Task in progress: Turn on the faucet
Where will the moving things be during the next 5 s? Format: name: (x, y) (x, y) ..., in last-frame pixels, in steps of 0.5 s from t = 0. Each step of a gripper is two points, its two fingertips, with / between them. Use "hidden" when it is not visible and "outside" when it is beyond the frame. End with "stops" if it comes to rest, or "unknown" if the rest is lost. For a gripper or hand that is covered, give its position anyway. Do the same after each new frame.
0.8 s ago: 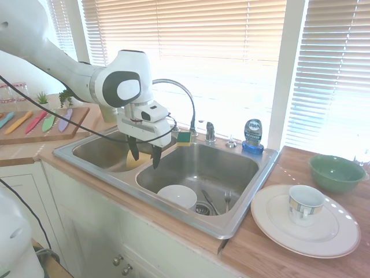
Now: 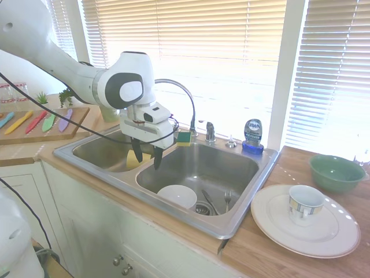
chrome faucet handle: (210, 127) (210, 127) (210, 127) (210, 127) (210, 127) (210, 125) (210, 123) (211, 123) (211, 122) (211, 122) (212, 119)
gripper: (158, 167)/(141, 159) (154, 166)/(146, 162) (168, 155)/(165, 153) (186, 141)/(186, 141) (195, 136)/(195, 136) (199, 125)/(199, 125) (200, 118)/(200, 118) (193, 134)/(193, 134) (192, 134)/(192, 134) (203, 123)/(203, 123) (207, 114)/(207, 114)

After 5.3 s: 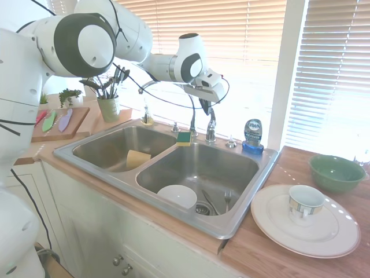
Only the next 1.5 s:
gripper: (208, 112)/(208, 112) (197, 128)/(197, 128) (169, 139)/(169, 139) (138, 157)/(138, 157)

